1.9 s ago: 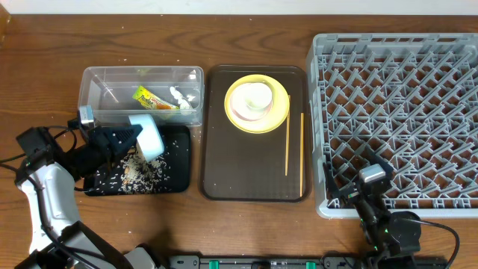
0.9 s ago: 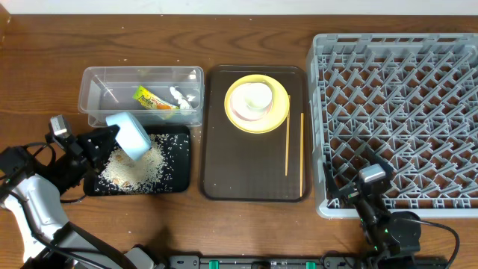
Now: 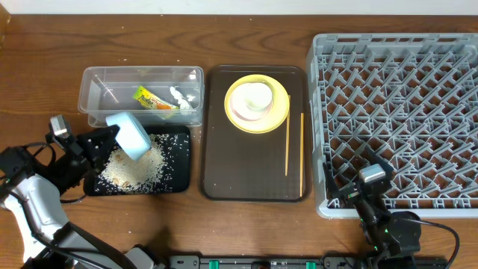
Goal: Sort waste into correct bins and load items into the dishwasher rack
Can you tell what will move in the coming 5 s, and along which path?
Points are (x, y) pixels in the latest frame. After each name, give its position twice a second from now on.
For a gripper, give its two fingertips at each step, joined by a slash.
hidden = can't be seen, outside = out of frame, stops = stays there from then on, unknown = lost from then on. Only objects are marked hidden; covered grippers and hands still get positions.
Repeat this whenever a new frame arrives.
light blue bowl: (129, 135) (132, 137) (134, 134) (143, 135) (178, 141) (208, 150) (218, 156) stops
robot's left gripper: (117, 128)/(117, 127) (119, 128)/(119, 128) (121, 126)/(121, 126) (131, 126)/(131, 125) (177, 122)/(178, 122) (225, 145)/(226, 145) (235, 151)/(236, 151) (233, 148)/(244, 147) (182, 121)/(210, 111) (127, 139)/(154, 119) (127, 140)/(156, 118)
robot's right gripper: (325, 163)/(364, 149) (325, 163)/(364, 149) (325, 163)/(364, 149) (325, 163)/(364, 149) (325, 163)/(364, 149) (325, 163)/(364, 149) (325, 163)/(364, 149) (325, 163)/(364, 149) (325, 163)/(364, 149) (318, 169)/(354, 150) (342, 136)/(385, 127)

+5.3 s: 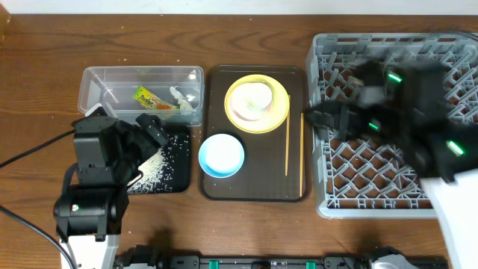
wooden chopstick: (288, 135) (288, 135) (288, 135) (288, 135) (288, 135) (288, 135) (289, 136) (291, 136) (299, 128) (319, 101) hidden
robot's right gripper: (297, 112)/(332, 109) (250, 131)/(254, 131) (275, 143)/(278, 143) (282, 145)/(291, 145) (291, 146)/(299, 147) (287, 147)/(295, 148) (286, 146)/(294, 146) (290, 148)/(290, 148) (297, 136)/(297, 136) (329, 123)/(329, 123) (336, 129)/(336, 129)

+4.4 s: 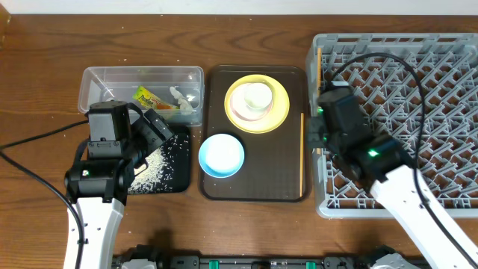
wooden chopstick: (319, 101) hidden hidden hidden hidden (322, 116) stops
robot's right gripper: (321, 120)/(321, 120) (338, 128)/(338, 128) (328, 131)/(333, 131) (320, 131)/(327, 130) (283, 126)/(291, 126) (272, 137)/(282, 135) (279, 151)/(292, 149) (281, 155)/(296, 154) (286, 155)/(301, 154) stops

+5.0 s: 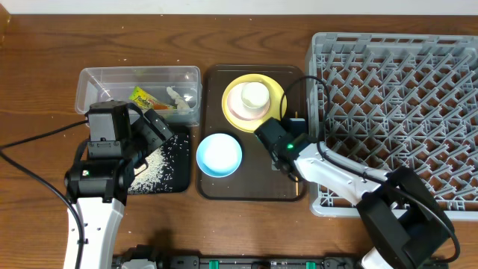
wooden chopstick: (297, 154) (293, 153) (290, 153) (310, 140) (336, 126) (336, 125) (329, 129) hidden hidden (323, 123) (323, 123)
robot's right gripper: (288, 155)/(301, 155) (287, 154)/(293, 154) (290, 154)/(290, 154) (295, 126)/(295, 126) (340, 126)/(340, 126) (335, 125)/(335, 125) (330, 125)/(335, 125) (327, 128)/(335, 127) (306, 115)/(312, 115) (291, 59)/(299, 58) (248, 85)/(255, 80)

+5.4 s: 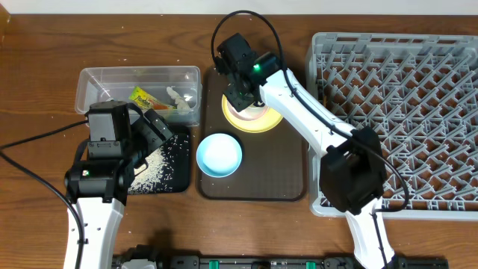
white cup: (255, 96) hidden hidden hidden (277, 49) (303, 57) (329, 68) (333, 62) (331, 60) (337, 65) (344, 71)
robot's right gripper: (240, 97)/(247, 92) (248, 103)/(250, 101) (248, 106)/(250, 105) (250, 107)/(250, 107) (249, 78)/(249, 78) (309, 59)/(309, 59) (337, 70)/(337, 70) (340, 62)/(340, 62) (338, 61)/(338, 61) (335, 74)/(336, 74) (348, 86)/(349, 86)

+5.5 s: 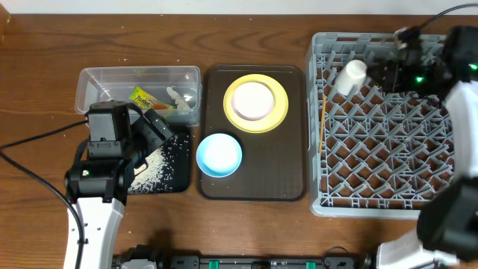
light blue bowl: (219, 155) (219, 155) (219, 155) (219, 155) (219, 155) (219, 155) (232, 155) (242, 155) (264, 132) (326, 89) (415, 65)
robot's right gripper: (370, 69)/(370, 69) (296, 88)/(299, 86) (218, 151)/(222, 146) (213, 168)/(218, 162) (207, 175)/(214, 167) (213, 179)/(218, 173) (227, 179)/(230, 175) (231, 173)/(231, 173) (232, 156)/(232, 156) (325, 109)/(325, 109) (407, 62)/(407, 62)

